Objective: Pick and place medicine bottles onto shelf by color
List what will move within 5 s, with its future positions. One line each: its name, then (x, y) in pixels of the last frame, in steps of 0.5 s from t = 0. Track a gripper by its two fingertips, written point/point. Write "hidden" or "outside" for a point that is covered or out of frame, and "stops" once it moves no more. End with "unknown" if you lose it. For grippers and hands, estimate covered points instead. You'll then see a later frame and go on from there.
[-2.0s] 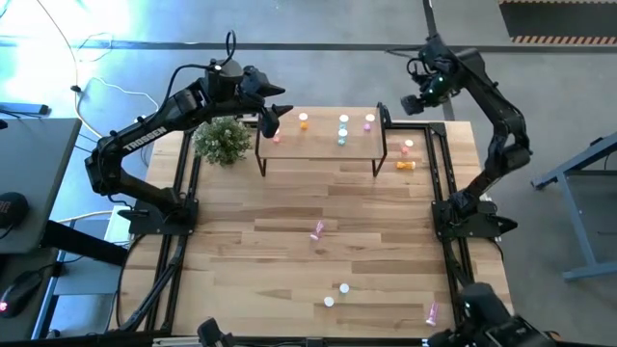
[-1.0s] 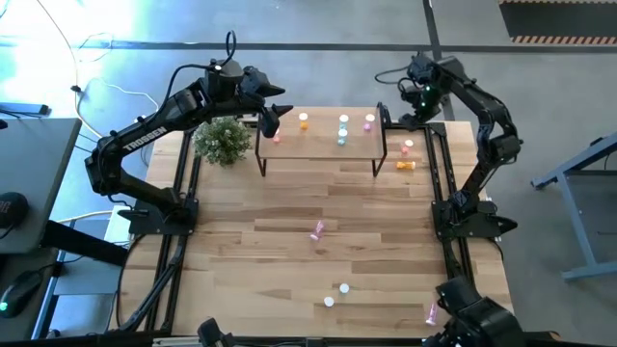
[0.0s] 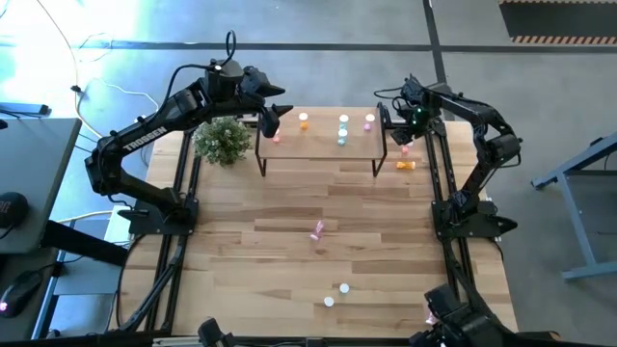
pink bottle with white cap: (407, 147) (407, 147) (407, 147) (408, 145) (409, 143) hidden hidden hidden (362, 152) (363, 164) (363, 178)
robot's left gripper: (285, 92)/(292, 107) (285, 92)/(292, 107) (285, 92)/(292, 107) (285, 91)/(292, 106) (285, 91)/(292, 106) (285, 91)/(292, 106) (286, 93)/(293, 108) (296, 109)/(300, 125) (319, 146)/(321, 163) (346, 169)/(349, 185) (354, 177)/(356, 192)
robot's right gripper: (403, 145)/(414, 140) (404, 146)/(413, 142) (405, 146)/(412, 143) (407, 146)/(412, 144) (408, 140)/(414, 138) (409, 124)/(415, 122) (407, 111)/(414, 109) (388, 117)/(394, 114) (369, 146)/(373, 141) (362, 174)/(364, 168) (360, 187)/(360, 181)

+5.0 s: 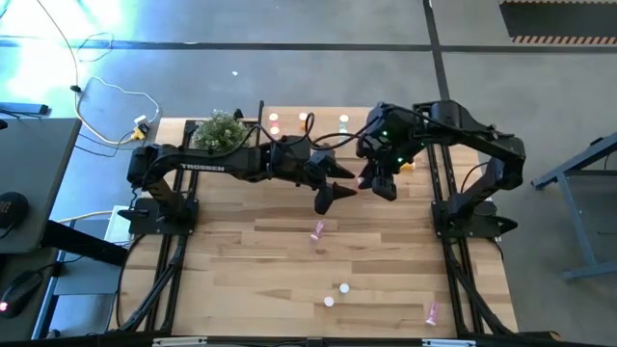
pink bottle with white cap: (363, 178) (358, 181) (356, 182) (355, 182) (351, 178) (347, 168) (310, 162) (281, 162) (275, 165) (282, 162) (289, 161)
robot's left gripper: (354, 177)/(356, 192) (354, 181)/(356, 192) (355, 185)/(355, 191) (354, 185)/(355, 191) (354, 183)/(355, 189) (347, 168)/(349, 175) (308, 157)/(312, 162) (280, 163)/(286, 167) (273, 166)/(279, 169) (282, 161)/(287, 164) (290, 159)/(295, 163)
robot's right gripper: (360, 187)/(360, 181) (358, 187)/(358, 181) (358, 187)/(359, 180) (358, 186)/(359, 179) (353, 176)/(356, 164) (357, 150)/(361, 139) (360, 143)/(363, 131) (356, 139)/(359, 127) (357, 131)/(361, 119) (337, 136)/(341, 125) (305, 148)/(310, 139)

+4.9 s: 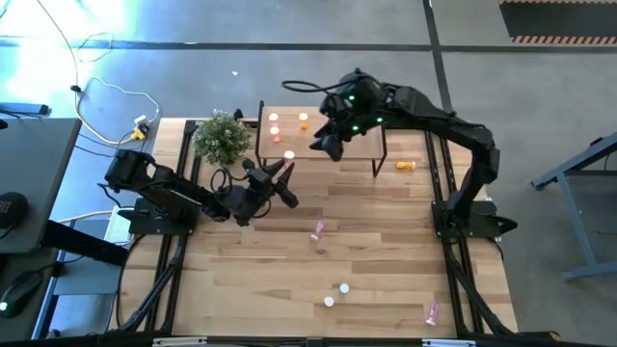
pink bottle with white cap: (288, 160) (291, 163) (291, 163) (291, 164) (289, 163) (277, 159) (273, 155) (273, 151) stops
robot's left gripper: (289, 159)/(294, 163) (292, 161)/(297, 165) (294, 161)/(298, 166) (294, 160)/(298, 164) (293, 159)/(298, 163) (280, 154)/(285, 158) (273, 154)/(279, 157) (273, 148)/(278, 151) stops
robot's right gripper: (311, 147)/(315, 137) (296, 153)/(302, 146) (293, 160)/(298, 154) (291, 163)/(295, 157) (290, 163)/(294, 157) (300, 141)/(304, 135) (316, 121)/(319, 114) stops

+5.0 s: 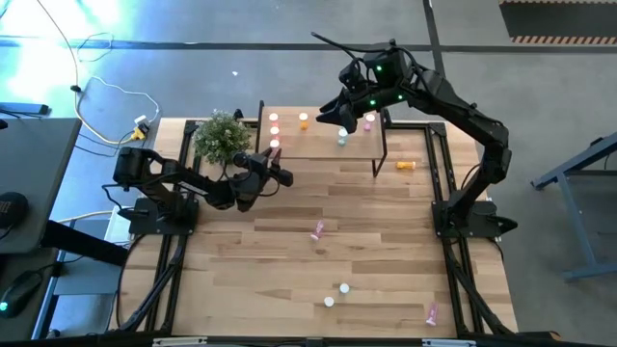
robot's left gripper: (275, 147)/(280, 149) (275, 147)/(280, 149) (273, 147)/(280, 150) (272, 147)/(283, 152) (271, 145)/(282, 149) (271, 138)/(283, 142) (263, 127)/(275, 130) (247, 119)/(259, 126) (255, 150)/(259, 163) (260, 183)/(258, 196) (259, 191)/(256, 205)
robot's right gripper: (317, 118)/(320, 111) (317, 119)/(321, 111) (317, 119)/(321, 112) (317, 119)/(321, 112) (317, 119)/(321, 112) (317, 119)/(321, 112) (318, 120)/(321, 113) (323, 142)/(328, 134) (327, 177)/(334, 168) (337, 221)/(345, 210) (340, 275)/(347, 261)

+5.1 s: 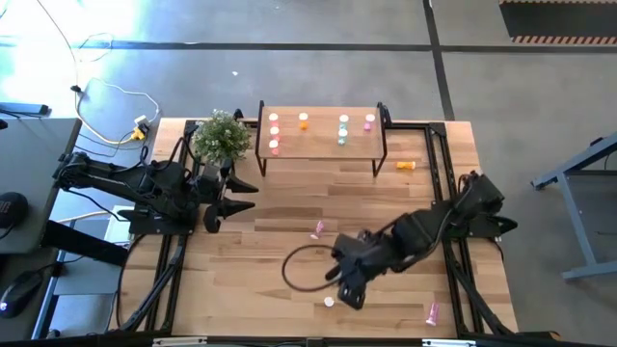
orange bottle with white cap: (329, 302) hidden hidden hidden hidden hidden hidden hidden hidden hidden (305, 128)
robot's left gripper: (259, 192)/(256, 205) (259, 192)/(256, 205) (258, 199)/(253, 212) (258, 199)/(253, 212) (258, 199)/(253, 212) (258, 199)/(253, 212) (259, 193)/(255, 206) (253, 185)/(251, 198) (253, 176)/(253, 189) (255, 170)/(256, 183) (256, 167)/(258, 179)
robot's right gripper: (339, 283)/(344, 268) (333, 309)/(337, 292) (326, 307)/(328, 289) (327, 309)/(328, 292) (328, 309)/(330, 293) (329, 305)/(329, 297) (317, 295)/(318, 287) (294, 251)/(297, 244) (293, 218)/(294, 211) (300, 176)/(301, 169) (304, 141)/(305, 134)

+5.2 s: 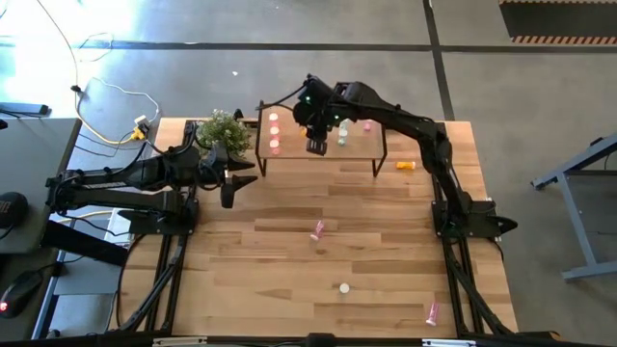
robot's right gripper: (307, 136)/(308, 129) (305, 140)/(306, 133) (306, 142)/(307, 136) (306, 144)/(307, 137) (308, 143)/(308, 136) (307, 143)/(308, 136) (306, 144)/(306, 134) (306, 141)/(307, 131) (308, 137)/(310, 127) (313, 139)/(317, 130) (311, 160)/(319, 153)

